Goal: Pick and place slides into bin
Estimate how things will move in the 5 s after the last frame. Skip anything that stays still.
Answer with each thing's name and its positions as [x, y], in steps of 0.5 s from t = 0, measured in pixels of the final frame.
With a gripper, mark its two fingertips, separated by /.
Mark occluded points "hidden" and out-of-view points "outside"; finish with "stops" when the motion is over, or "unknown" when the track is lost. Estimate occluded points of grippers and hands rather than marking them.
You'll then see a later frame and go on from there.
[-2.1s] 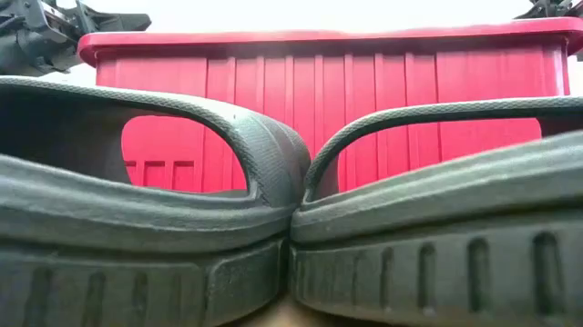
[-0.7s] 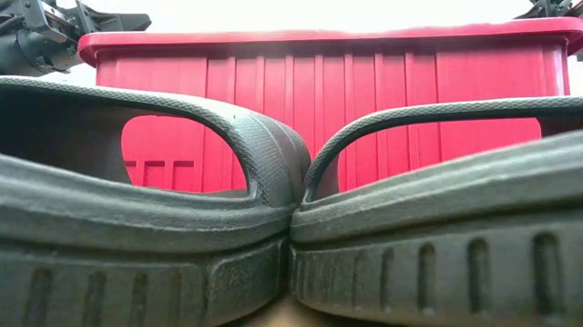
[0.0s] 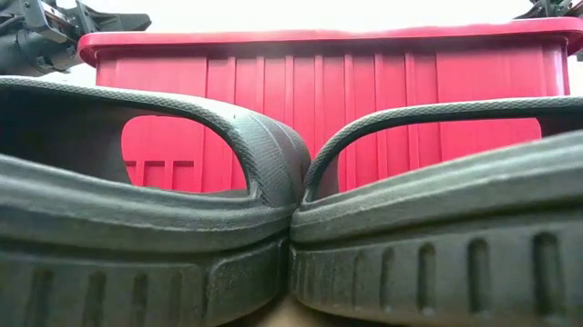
robot's right gripper: [476, 44]/[476, 44] [476, 42]/[476, 42] [477, 18]/[477, 18] [477, 15]/[477, 15] outside outside outside outside outside outside outside

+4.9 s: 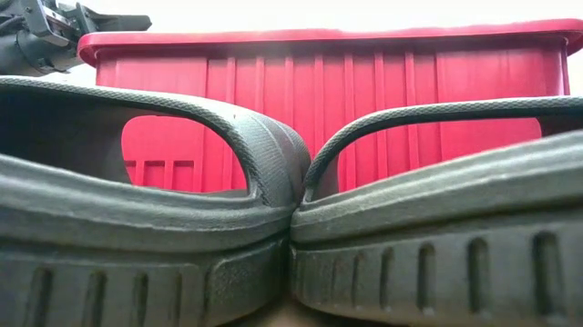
robot's right gripper: outside outside outside outside outside outside outside outside outside [409, 67]/[409, 67] [440, 104]/[440, 105]

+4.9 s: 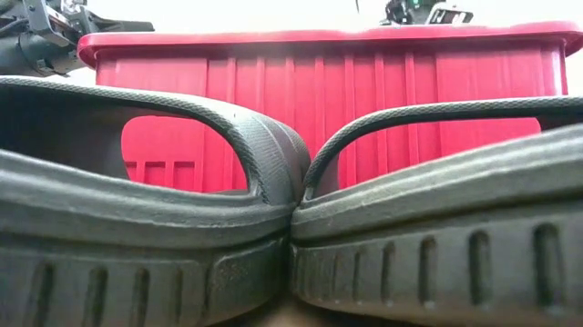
robot's right gripper: [439, 101]/[439, 101] [428, 128]/[428, 128] [436, 149]/[436, 149] [442, 171]/[442, 172] [461, 195]/[461, 196] [459, 207]/[457, 213] [456, 203]/[454, 211] [439, 181]/[435, 189] [450, 183]/[444, 190] [452, 180]/[446, 188] [466, 177]/[458, 187]

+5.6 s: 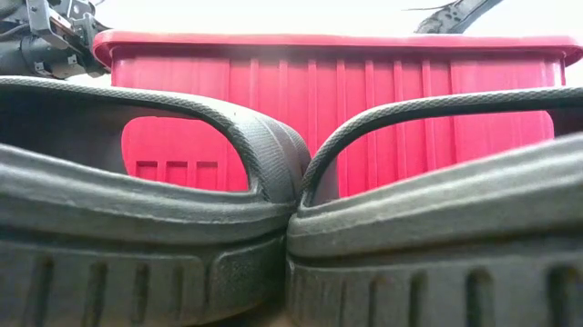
robot's right gripper: [467, 171]/[456, 181] [474, 140]/[467, 147] [464, 129]/[464, 129] [416, 51]/[416, 51] outside outside outside outside outside outside outside

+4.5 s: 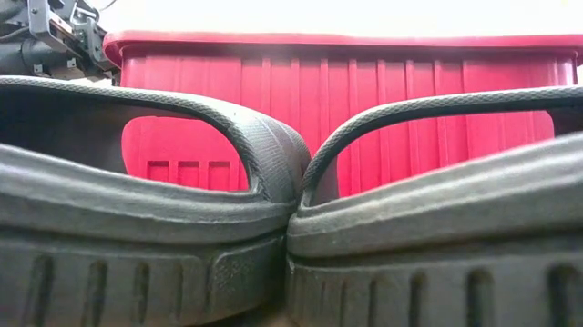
robot's right gripper: outside outside outside outside outside outside outside [410, 35]/[410, 35] [398, 103]/[398, 103] [412, 137]/[412, 138] [405, 147]/[405, 148]

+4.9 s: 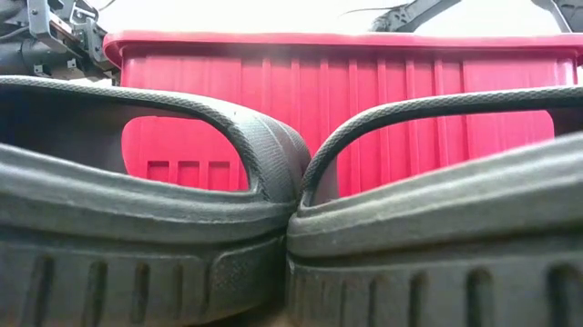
robot's left gripper: [161, 49]/[159, 48] [161, 49]/[159, 48] [161, 49]/[159, 48] [161, 49]/[159, 48] [161, 49]/[159, 48] [160, 43]/[159, 41] [156, 24]/[154, 22] [155, 16]/[154, 14] [153, 10]/[152, 8] outside outside
robot's right gripper: [405, 144]/[404, 144] [416, 165]/[416, 165] [422, 174]/[421, 175] [423, 171]/[416, 182] [388, 151]/[382, 157] [381, 123]/[380, 123] [389, 119]/[389, 119] [390, 120]/[390, 120] [380, 100]/[380, 100] [397, 20]/[397, 20] [411, 10]/[411, 10]

